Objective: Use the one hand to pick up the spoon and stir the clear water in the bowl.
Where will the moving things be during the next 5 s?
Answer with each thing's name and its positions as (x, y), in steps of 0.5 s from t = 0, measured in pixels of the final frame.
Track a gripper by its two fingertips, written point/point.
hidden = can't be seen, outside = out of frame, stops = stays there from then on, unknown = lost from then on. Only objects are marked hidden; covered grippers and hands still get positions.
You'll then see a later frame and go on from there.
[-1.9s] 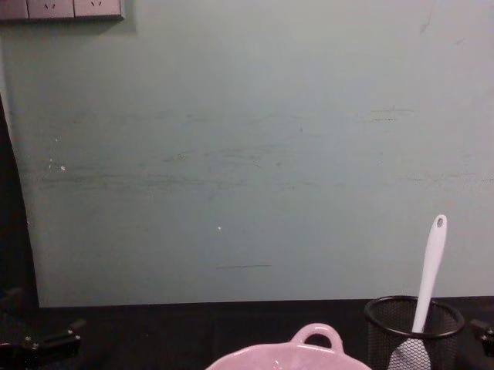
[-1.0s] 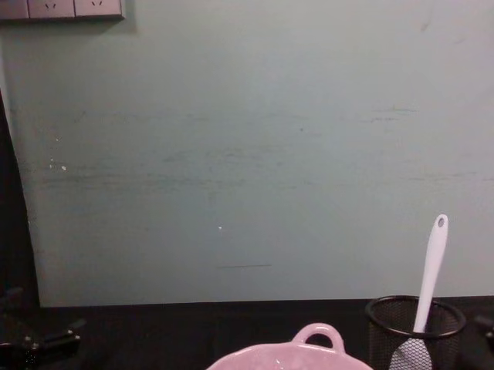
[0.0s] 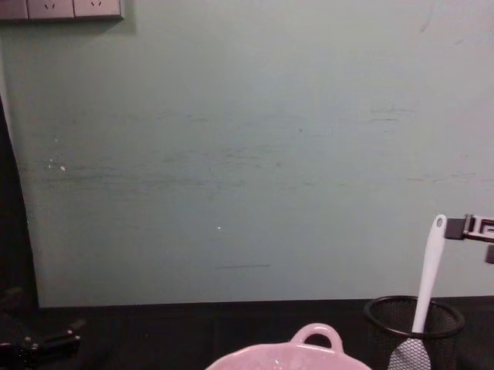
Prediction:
white spatula spoon: (421, 314) (421, 314) (421, 314) (421, 305) (425, 260) (428, 215) (383, 152) (304, 227) (301, 303) (286, 326) (265, 306)
robot's right gripper: (449, 230)/(490, 252) (408, 229)/(444, 255) (405, 230)/(439, 255) (413, 236)/(432, 250) (425, 242)/(430, 245) (432, 181)/(437, 182) (389, 60)/(394, 61) (294, 154)/(299, 153) (288, 244)/(293, 240) (279, 255)/(283, 252) (257, 241)/(263, 237)

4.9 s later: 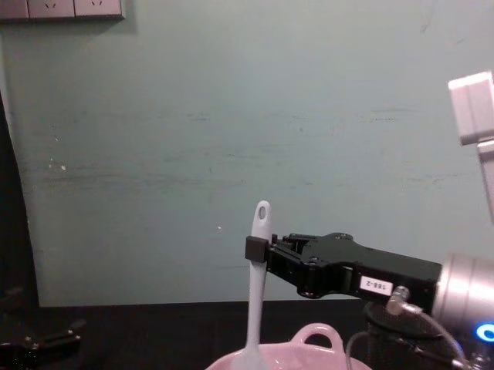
white spatula spoon: (255, 308) (306, 297) (283, 317) (261, 298) (254, 298) (250, 306) (248, 311) (250, 311) (252, 310) (277, 297) (319, 291)
robot's right gripper: (252, 244)/(258, 241) (297, 232)/(302, 228) (283, 247)/(288, 244) (240, 234)/(247, 231) (298, 221)/(304, 217) (280, 251)/(286, 248) (240, 240)/(247, 237) (299, 231)/(305, 227) (267, 258)/(274, 255) (249, 225)/(256, 222) (304, 231)/(310, 227)

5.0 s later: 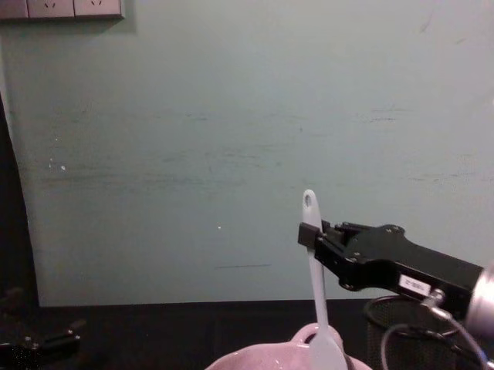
white spatula spoon: (319, 291) (272, 325) (271, 301) (296, 290) (274, 309) (268, 314) (303, 300) (275, 311) (261, 302) (261, 291) (247, 296)
robot's right gripper: (304, 231)/(310, 227) (258, 255)/(264, 251) (234, 233)/(241, 229) (293, 219)/(300, 215) (264, 258)/(271, 254) (227, 236)/(234, 234) (290, 228)/(297, 226) (266, 254)/(273, 251) (234, 235)/(241, 232) (293, 220)/(300, 217) (279, 244)/(285, 241)

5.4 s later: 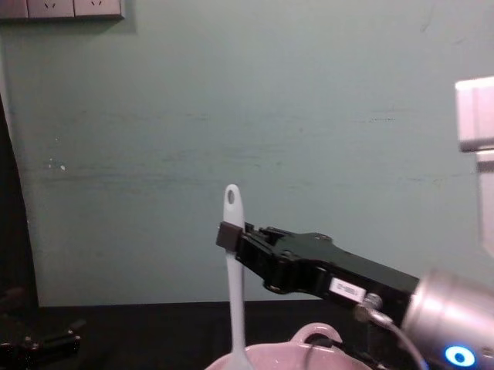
white spatula spoon: (236, 300) (266, 289) (293, 303) (238, 327) (272, 313) (306, 299) (281, 304) (254, 297) (280, 307) (287, 314) (276, 293)
robot's right gripper: (224, 231)/(230, 229) (256, 223)/(263, 220) (283, 249)/(289, 246) (205, 257)/(212, 254) (246, 225)/(253, 222) (288, 236)/(295, 233) (227, 260)/(234, 257) (235, 237)/(242, 235) (291, 236)/(298, 233) (254, 247)/(260, 245) (227, 235)/(234, 233)

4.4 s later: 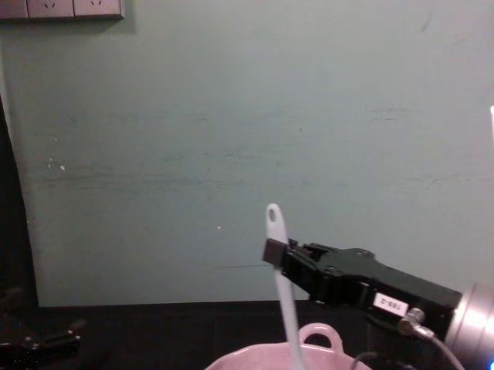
white spatula spoon: (289, 318) (278, 297) (290, 291) (295, 308) (259, 310) (276, 293) (318, 266) (366, 217) (418, 215) (426, 265) (420, 292)
robot's right gripper: (270, 248)/(276, 245) (220, 241)/(227, 238) (278, 220)/(285, 217) (279, 249)/(285, 247) (219, 252)/(226, 250) (261, 232)/(267, 229) (297, 208)/(303, 207) (364, 121)/(369, 125) (435, 135)/(438, 139) (432, 193)/(436, 197) (423, 219)/(427, 222)

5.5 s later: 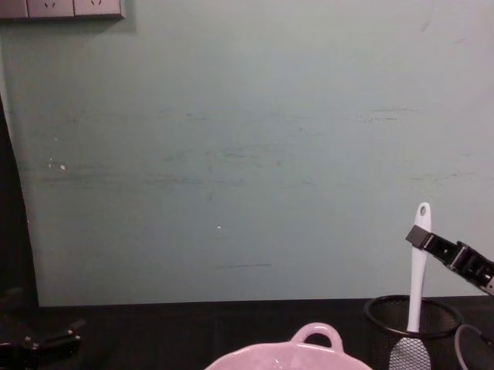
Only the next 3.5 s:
white spatula spoon: (416, 304) (415, 309) (418, 312) stops
robot's right gripper: (414, 233)/(419, 236) (410, 233)/(418, 238) (402, 227)/(424, 241) (397, 231)/(429, 244) (411, 242)/(455, 234) (455, 248)/outside outside outside

